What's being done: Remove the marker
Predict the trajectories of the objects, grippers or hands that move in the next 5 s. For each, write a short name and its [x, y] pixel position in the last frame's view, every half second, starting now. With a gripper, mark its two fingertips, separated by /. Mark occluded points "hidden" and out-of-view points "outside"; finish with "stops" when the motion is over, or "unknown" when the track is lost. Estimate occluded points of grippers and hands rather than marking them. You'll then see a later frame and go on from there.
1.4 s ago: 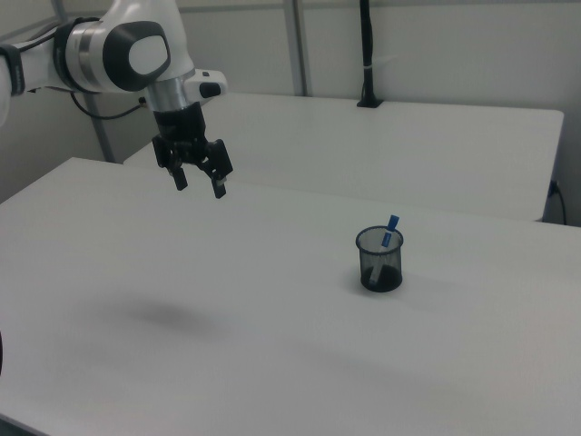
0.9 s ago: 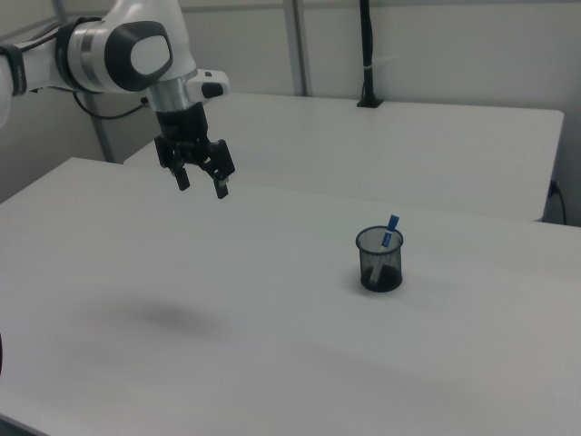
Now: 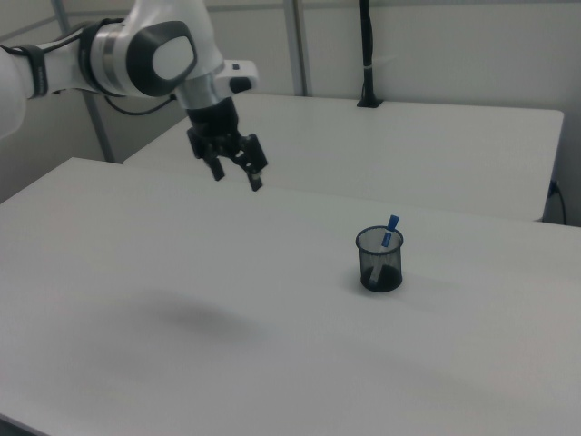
blue and white marker: [384, 250] [384, 250] [384, 250] [384, 250] [384, 250] [385, 248] [386, 243] [387, 239] [369, 234] [345, 229] [321, 224]
gripper: [257, 188]/[223, 179] [323, 197]/[289, 185] [362, 209]/[328, 195] [396, 220]/[362, 206] [415, 225]/[380, 211] [412, 228]/[390, 219] [404, 223]/[397, 221] [406, 217]/[399, 214] [408, 171]/[401, 168] [390, 167]/[383, 165] [340, 188]/[332, 187]

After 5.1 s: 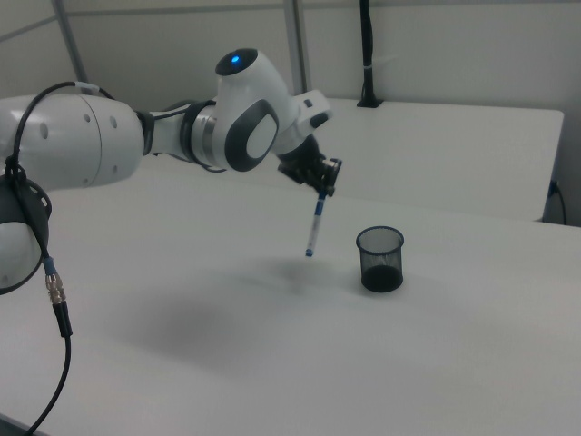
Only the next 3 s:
blue and white marker: [317, 223] [290, 242] [277, 254] [277, 260] [277, 266] stops
gripper: [333, 193]/[325, 192] [299, 215]/[292, 215] [295, 234]/[281, 233] [292, 202]/[257, 201] [235, 181]/[196, 181] [196, 175]/[157, 173] [195, 180]/[157, 177]

